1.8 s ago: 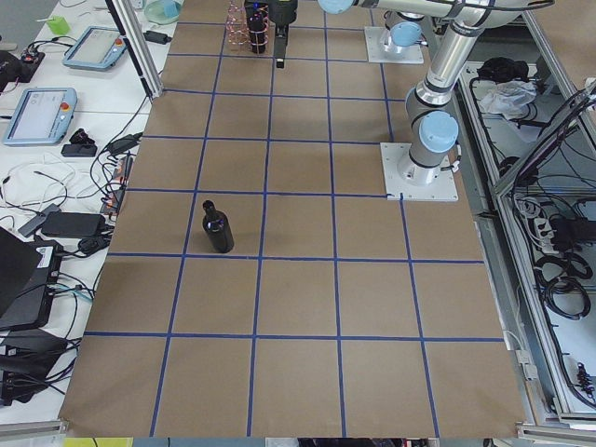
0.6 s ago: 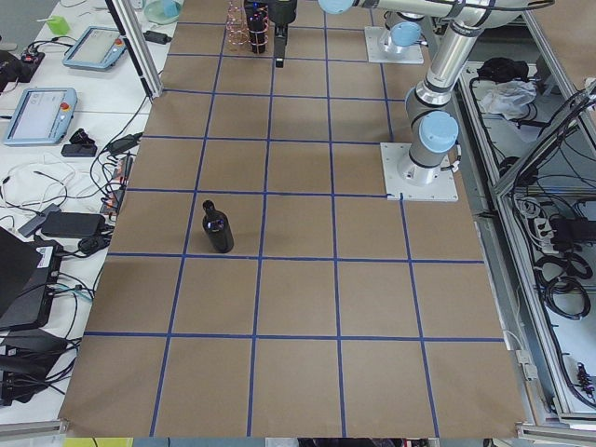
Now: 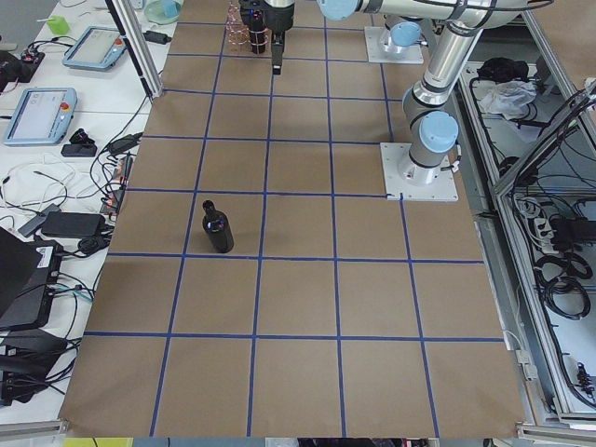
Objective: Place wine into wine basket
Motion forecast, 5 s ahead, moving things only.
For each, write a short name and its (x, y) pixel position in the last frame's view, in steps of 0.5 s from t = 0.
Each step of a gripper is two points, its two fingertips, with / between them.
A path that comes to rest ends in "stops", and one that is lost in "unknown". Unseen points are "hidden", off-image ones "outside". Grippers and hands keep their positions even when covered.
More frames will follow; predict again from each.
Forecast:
robot's left gripper: (277, 76)/(278, 56) (270, 122)/(270, 99) (250, 162)/(252, 137) (224, 193)/(229, 166) (213, 215)/(218, 187) (210, 222)/(213, 194) (210, 224)/(213, 199) (211, 220)/(212, 205) (209, 217)/(210, 206) (206, 221)/(209, 201) (205, 217)/(206, 207)

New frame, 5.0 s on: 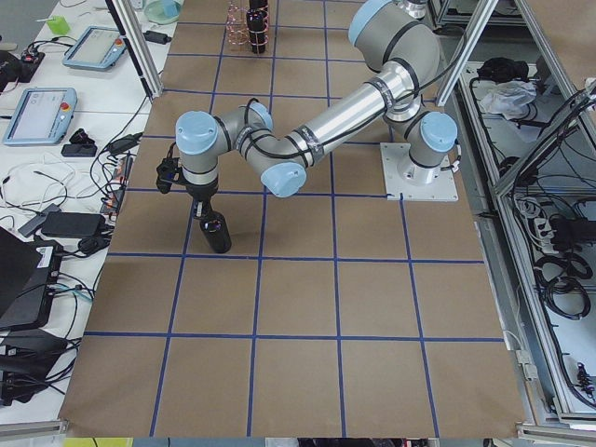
dark wine bottle: (215, 229) (214, 193) (233, 139) (254, 120) (275, 114) (292, 110) (294, 113) (297, 114) stops
robot's left gripper: (205, 217)/(207, 207) (204, 180)/(206, 171) (224, 121)/(224, 113) (259, 87)/(259, 80) (284, 86)/(284, 80) (286, 91)/(286, 85) (288, 94)/(288, 88) (289, 95)/(288, 88) (286, 84)/(284, 65) (272, 79)/(270, 59) (271, 103)/(268, 82)
robot's right gripper: outside outside outside outside outside outside outside outside (275, 9)/outside (280, 31)/(284, 17) (278, 42)/(282, 29)

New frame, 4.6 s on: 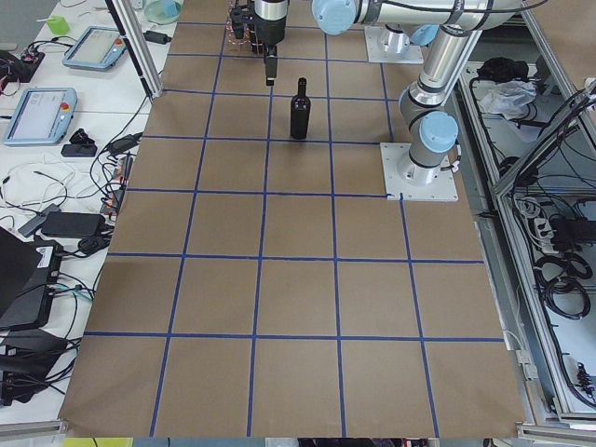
robot's left gripper: (270, 85)/(268, 64) (274, 109)/(271, 88) (284, 123)/(281, 103) (285, 122)/(282, 102) (284, 122)/(281, 101) (285, 121)/(281, 101) (285, 121)/(281, 101) (283, 115)/(281, 94) (282, 86)/(281, 67) (284, 76)/(281, 55) (286, 70)/(284, 51)
robot's right gripper: (280, 33)/(284, 20) (279, 49)/(283, 35) (288, 75)/(291, 60) (293, 89)/(295, 73) (295, 95)/(296, 79) (298, 95)/(299, 89) (297, 90)/(297, 85) (286, 50)/(285, 45) (277, 13)/(276, 8) outside outside

